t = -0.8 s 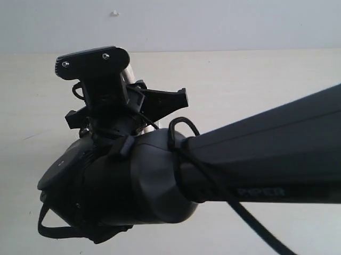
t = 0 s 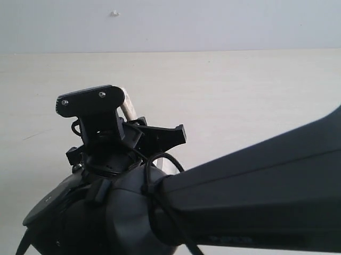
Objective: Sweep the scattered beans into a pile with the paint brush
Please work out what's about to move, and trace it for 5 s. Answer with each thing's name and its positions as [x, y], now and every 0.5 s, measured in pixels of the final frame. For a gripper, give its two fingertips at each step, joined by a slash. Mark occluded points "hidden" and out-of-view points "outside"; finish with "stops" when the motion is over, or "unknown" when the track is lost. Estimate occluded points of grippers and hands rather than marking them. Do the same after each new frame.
wide wooden paint brush: [146, 155] [143, 152] [135, 127] [130, 103] [126, 79] [126, 101] [134, 97] [193, 68] [252, 94] [223, 158] [210, 183]
robot's right gripper: [136, 124]/[143, 123] [134, 120]/[142, 120] [123, 94]/[131, 92] [124, 70]/[128, 65] [101, 61]/[102, 54] [108, 96]/[109, 91] [105, 107]/[106, 101] [160, 3]/[165, 1] [255, 92]/[261, 90] [190, 135]/[196, 136] [193, 134]/[197, 136]

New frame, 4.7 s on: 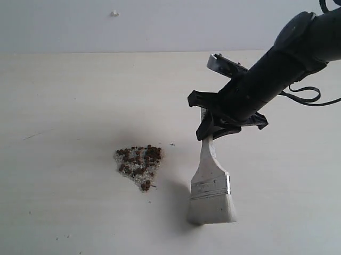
robot's right gripper: [196, 139]/[201, 140] [195, 139]/[198, 141] [191, 142]/[195, 144] [203, 121]/[216, 126] outside outside outside outside outside outside outside

